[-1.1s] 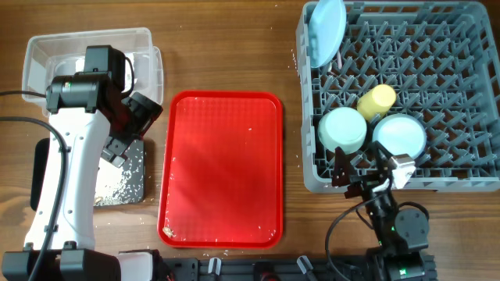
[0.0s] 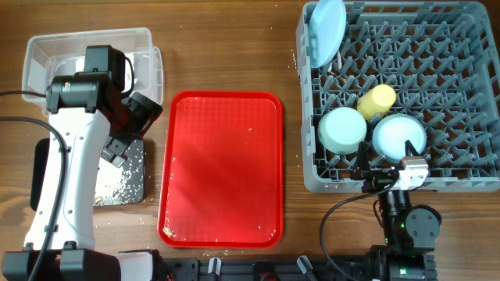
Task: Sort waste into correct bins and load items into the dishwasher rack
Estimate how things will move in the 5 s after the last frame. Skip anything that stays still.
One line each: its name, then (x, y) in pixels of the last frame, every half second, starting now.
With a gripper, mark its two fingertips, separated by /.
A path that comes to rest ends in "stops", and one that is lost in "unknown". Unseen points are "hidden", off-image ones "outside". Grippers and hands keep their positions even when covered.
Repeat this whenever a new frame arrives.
robot's left gripper: (126, 155)/(153, 121) (126, 155)/(153, 121) (121, 163)/(149, 129) (124, 169)/(148, 135) (141, 149)/(174, 127) (146, 139)/(183, 123) (144, 140)/(184, 128) (137, 156)/(177, 150) (133, 153)/(172, 147) (132, 153)/(170, 151) (136, 146)/(174, 147)

